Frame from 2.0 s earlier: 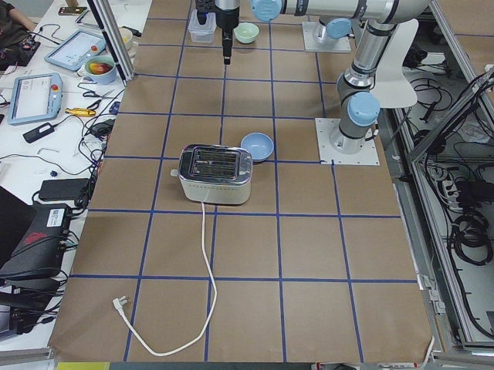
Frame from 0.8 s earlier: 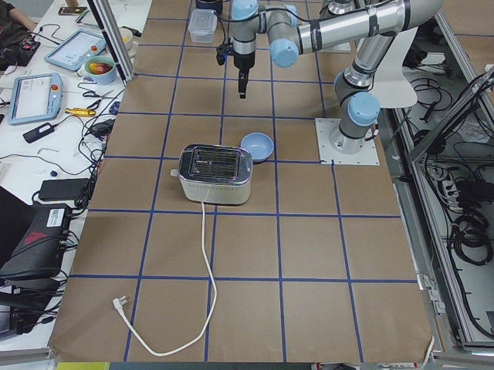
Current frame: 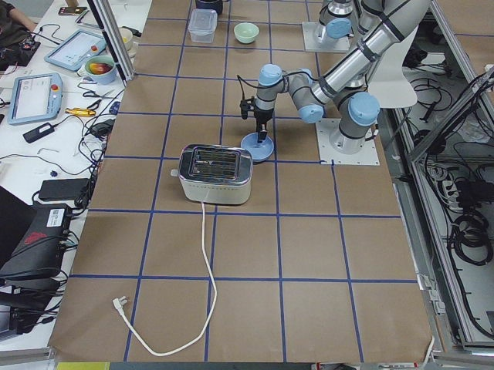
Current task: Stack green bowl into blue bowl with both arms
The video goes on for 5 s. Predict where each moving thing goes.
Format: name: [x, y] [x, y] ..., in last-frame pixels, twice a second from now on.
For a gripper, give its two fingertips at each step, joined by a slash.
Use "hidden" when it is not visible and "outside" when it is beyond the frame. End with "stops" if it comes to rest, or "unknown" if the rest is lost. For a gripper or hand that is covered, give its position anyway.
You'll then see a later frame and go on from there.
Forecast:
blue bowl: [257, 146] [254, 137] [241, 97] [232, 75] stops
green bowl: [246, 32] [246, 32] hidden hidden [246, 32] [246, 32] [246, 32] [244, 32] [235, 30] [227, 45] [230, 62]
robot's left gripper: [260, 143]/[258, 132] [251, 128]/[250, 127] [233, 81]/[233, 80] [227, 65]/[226, 65] [223, 63]/[220, 59] [214, 52]/[211, 38] [215, 55]/[217, 41] [222, 60]/[224, 45] stops
robot's right gripper: outside outside outside outside outside [240, 3]/outside [247, 27]/[249, 19] [249, 30]/[249, 27] [238, 23]/[238, 23] [228, 36]/[228, 35] [236, 58]/[237, 57]

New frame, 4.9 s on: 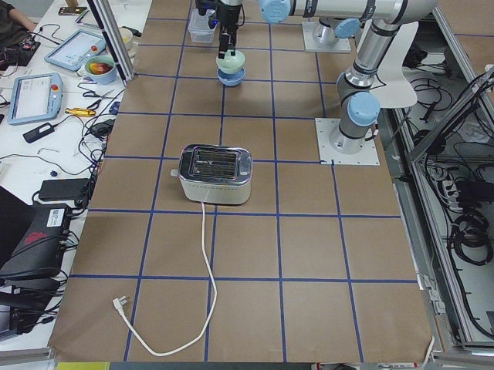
robot's right gripper: [236, 56]/[236, 56] [236, 61]/[236, 61] [231, 60]/[233, 56] [221, 28]/[224, 17] outside outside outside outside stops

